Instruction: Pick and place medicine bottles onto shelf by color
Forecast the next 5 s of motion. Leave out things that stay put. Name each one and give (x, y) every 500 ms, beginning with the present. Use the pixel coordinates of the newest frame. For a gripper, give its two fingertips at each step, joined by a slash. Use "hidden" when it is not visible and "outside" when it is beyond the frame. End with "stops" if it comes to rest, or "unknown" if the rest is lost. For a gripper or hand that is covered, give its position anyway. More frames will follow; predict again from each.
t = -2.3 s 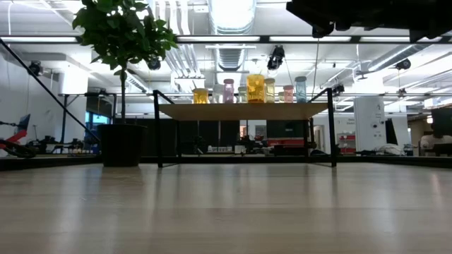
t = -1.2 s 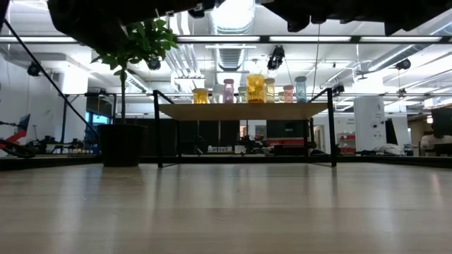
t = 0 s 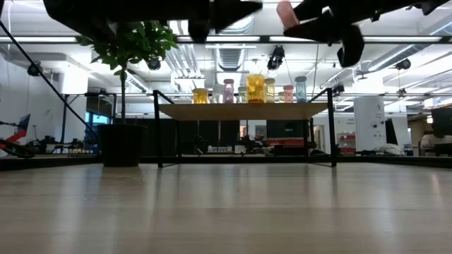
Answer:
pink medicine bottle: (287, 15) (278, 47) (265, 43) (255, 43) (253, 36) (242, 13) (227, 18) (228, 19) (227, 20) (226, 21) (224, 22)
robot's left gripper: outside (255, 43)/(265, 25) (260, 52)/(269, 34) (266, 50)/(272, 39) (267, 48)/(270, 42) (258, 17)/(261, 12) (239, 26)/(241, 24) (240, 22)/(243, 21) (240, 24)/(242, 22) (239, 28)/(242, 25) (237, 29)/(240, 27)
robot's right gripper: (281, 39)/(279, 30) (272, 54)/(268, 44) (258, 45)/(255, 35) (249, 46)/(245, 35) (249, 46)/(244, 31) (268, 23)/(266, 9) outside outside outside outside outside

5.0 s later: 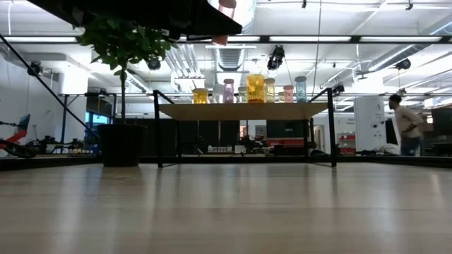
pink medicine bottle: (224, 22) (224, 22) (224, 18) (224, 11) (219, 19) (200, 63) (195, 88) (196, 92) stops
robot's left gripper: (236, 30)/(239, 28) (235, 29)/(238, 28) (235, 28)/(238, 26) (230, 23)/(235, 20) outside outside outside outside outside outside outside
robot's right gripper: outside (232, 0)/(229, 9) (222, 10)/(220, 17) (222, 7)/(220, 12) (220, 7)/(222, 12) (194, 62)/(197, 64) (192, 82)/(195, 84) (193, 88)/(196, 90) (205, 54)/(209, 58) (294, 3)/(286, 11) (338, 11)/(330, 16)

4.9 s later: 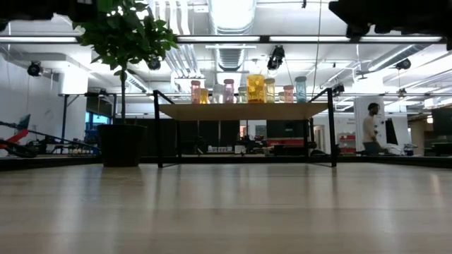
pale yellow medicine bottle: hidden hidden hidden hidden hidden hidden hidden (410, 34) (350, 40) (318, 56) (307, 77)
robot's right gripper: (335, 6)/(326, 12) (350, 11)/(342, 17) outside outside outside outside outside outside (341, 37)/(336, 39) (329, 55)/(321, 53) (312, 73)/(305, 72)

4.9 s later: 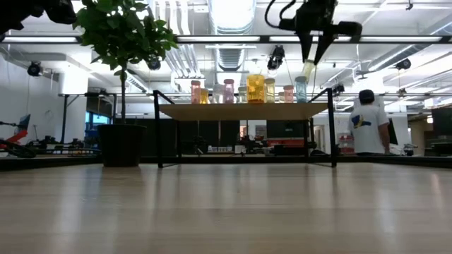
pale yellow medicine bottle: (307, 73) (307, 90) (304, 91) stops
robot's left gripper: outside outside outside outside outside outside (95, 7)/(95, 7) (95, 7)/(95, 7) (97, 11)/(97, 11) stops
robot's right gripper: (313, 69)/(306, 67) (312, 86)/(305, 86) (310, 92)/(302, 92) (312, 90)/(302, 89) (310, 57)/(307, 57) (327, 10)/(327, 10) (331, 45)/(331, 45) (341, 76)/(340, 75) (361, 78)/(359, 79) (361, 82)/(358, 83) (361, 83)/(358, 83)

